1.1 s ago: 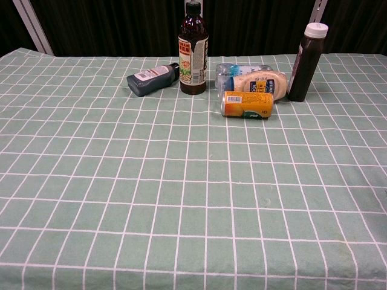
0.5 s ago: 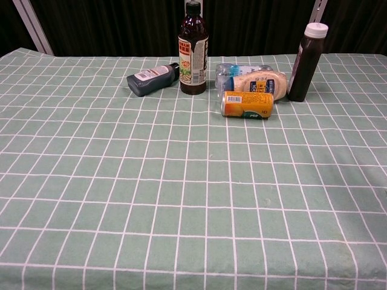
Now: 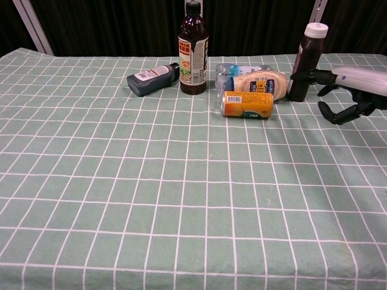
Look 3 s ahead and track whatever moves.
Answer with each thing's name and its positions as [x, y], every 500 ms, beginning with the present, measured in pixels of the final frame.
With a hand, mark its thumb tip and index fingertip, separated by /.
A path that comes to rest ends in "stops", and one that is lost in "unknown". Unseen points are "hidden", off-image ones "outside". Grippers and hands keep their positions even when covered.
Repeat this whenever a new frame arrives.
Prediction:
orange drink can: [247, 105] [237, 105] [216, 108] [199, 113] [200, 112] [196, 112] [178, 113]
five-fingered robot hand: [320, 103]/[291, 77] [285, 106]/[259, 83] [264, 113]/[234, 86] [251, 119]/[209, 83] [245, 112]/[184, 75] [217, 113]/[159, 93] [197, 113]/[154, 102]

